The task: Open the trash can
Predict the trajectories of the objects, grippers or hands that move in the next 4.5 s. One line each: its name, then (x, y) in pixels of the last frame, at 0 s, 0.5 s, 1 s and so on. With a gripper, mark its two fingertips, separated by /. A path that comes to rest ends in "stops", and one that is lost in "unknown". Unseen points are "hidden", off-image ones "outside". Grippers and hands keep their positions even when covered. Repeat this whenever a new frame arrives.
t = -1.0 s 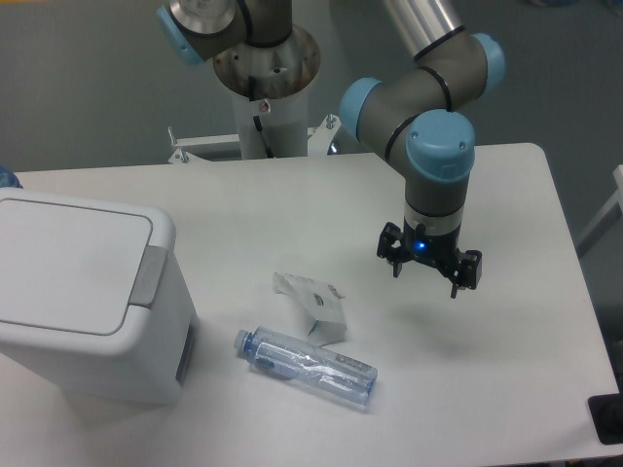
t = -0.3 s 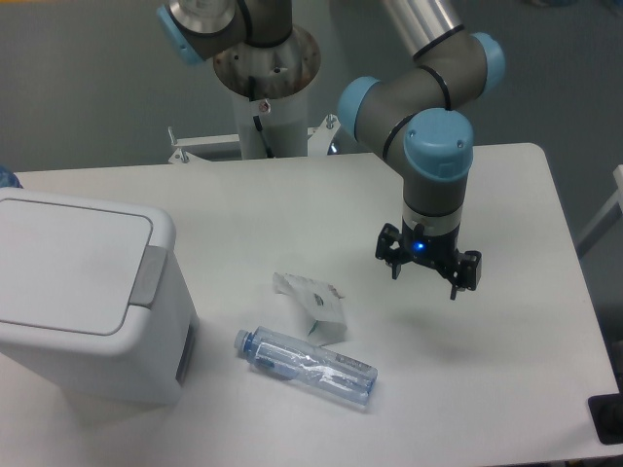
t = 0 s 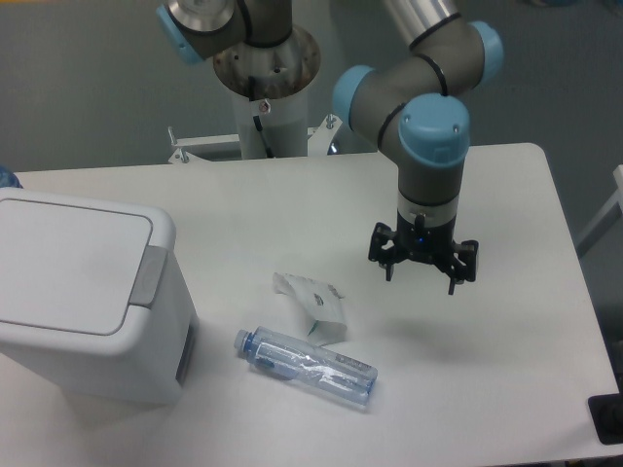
gripper: (451, 286)/(394, 274) (411, 296)/(345, 294) (370, 310)/(298, 310) (315, 309)/(239, 305) (256, 303)/(178, 297) (238, 295)/(162, 288) (234, 295)/(159, 287) (234, 293)/(158, 285) (283, 288)/(208, 286) (411, 298)/(344, 294)

